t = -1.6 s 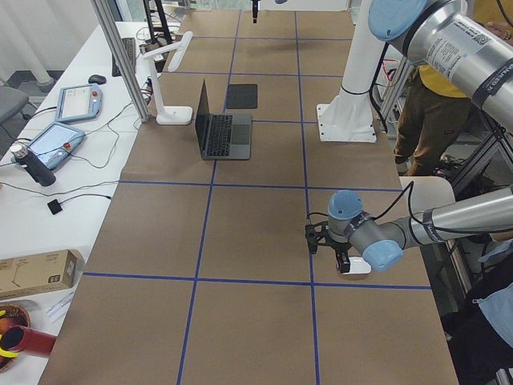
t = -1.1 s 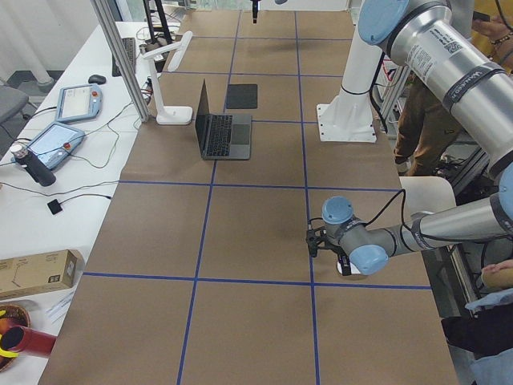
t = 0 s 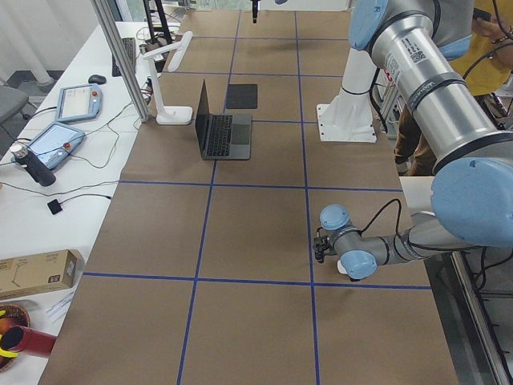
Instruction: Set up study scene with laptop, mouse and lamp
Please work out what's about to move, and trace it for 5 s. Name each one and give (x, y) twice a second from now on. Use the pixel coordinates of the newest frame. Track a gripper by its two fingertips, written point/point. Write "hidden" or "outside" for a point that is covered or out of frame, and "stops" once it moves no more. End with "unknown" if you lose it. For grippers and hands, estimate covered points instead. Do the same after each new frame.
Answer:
white computer mouse: (353, 265) hidden hidden hidden hidden hidden hidden hidden (278, 122) (261, 100) (250, 91)
robot's left gripper: (356, 278)/(353, 255) (356, 278)/(354, 256) (356, 276)/(355, 256) (359, 273)/(357, 258) (359, 261)/(357, 246) (353, 233)/(351, 218) (328, 200)/(326, 186) (301, 165)/(300, 153) (280, 127)/(279, 116) (263, 105)/(262, 96) (248, 94)/(248, 86)
robot's right gripper: (255, 25)/(255, 17) (255, 25)/(255, 17) (255, 25)/(255, 17) (255, 25)/(255, 17) (255, 25)/(255, 17) (255, 25)/(255, 17) (255, 25)/(255, 17) (254, 23)/(255, 16) (257, 17)/(257, 10) (263, 10)/(261, 2) (264, 8)/(263, 1)

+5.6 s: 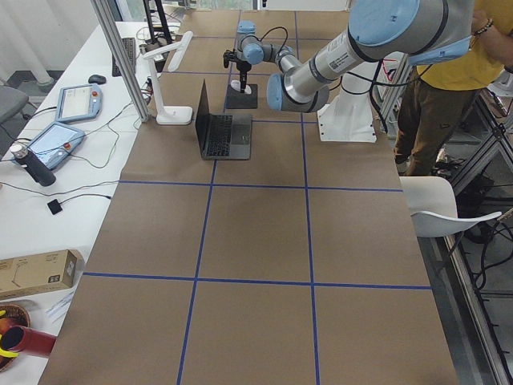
white computer mouse: (240, 87) (238, 92) (236, 96) stops
robot's left gripper: (243, 94)/(243, 87) (239, 97)/(239, 90) (242, 96)/(242, 85) (247, 94)/(248, 83) (245, 110)/(249, 98) (226, 146)/(235, 132) (212, 197)/(224, 178) (230, 251)/(237, 225) (240, 269)/(247, 241) (245, 269)/(251, 241) (244, 266)/(251, 238)

